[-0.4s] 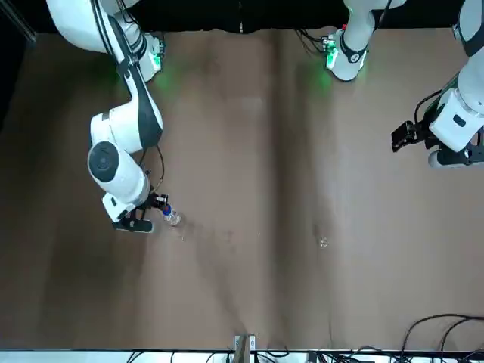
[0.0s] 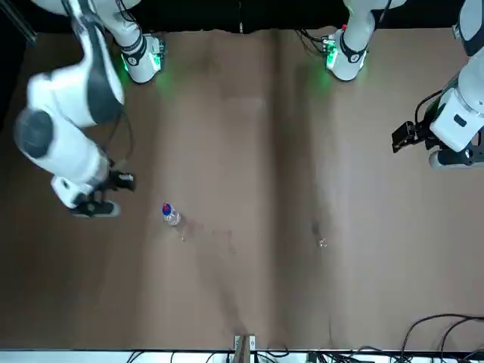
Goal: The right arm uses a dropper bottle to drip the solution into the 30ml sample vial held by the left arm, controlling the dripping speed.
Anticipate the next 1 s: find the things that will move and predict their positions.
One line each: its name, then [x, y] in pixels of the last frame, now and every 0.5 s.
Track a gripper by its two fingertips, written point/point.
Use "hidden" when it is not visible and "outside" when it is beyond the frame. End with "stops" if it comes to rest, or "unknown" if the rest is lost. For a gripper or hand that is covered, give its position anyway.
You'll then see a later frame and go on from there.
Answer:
left gripper: [135, 183]/[134, 189] [99, 134]/[99, 139] [94, 118]/[92, 124]

